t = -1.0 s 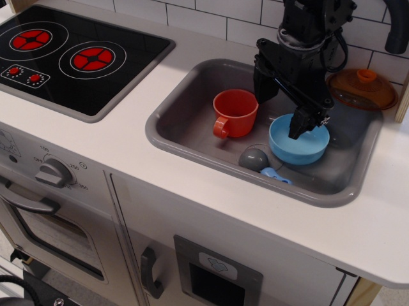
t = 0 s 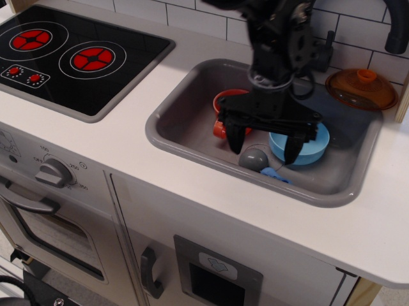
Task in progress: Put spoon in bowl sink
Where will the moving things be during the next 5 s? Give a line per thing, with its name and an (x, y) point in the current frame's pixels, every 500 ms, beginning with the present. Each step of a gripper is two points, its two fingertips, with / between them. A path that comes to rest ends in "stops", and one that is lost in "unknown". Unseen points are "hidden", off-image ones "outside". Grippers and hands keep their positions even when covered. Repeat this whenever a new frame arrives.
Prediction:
grey spoon with blue handle: (265, 168) (265, 168) (265, 168) (265, 168) (266, 168) (246, 155) (252, 138) (302, 127) (319, 129) (311, 132) (303, 138)
black robot gripper: (236, 153)/(289, 163) (235, 165)/(287, 168) (252, 174)/(304, 181) (250, 179)/(298, 187) (262, 181)/(287, 187) (243, 171)/(269, 172) (256, 159)/(281, 154) (307, 149)/(333, 144) (323, 151)/(350, 146) (315, 153)/(342, 148) (297, 155)/(343, 150)

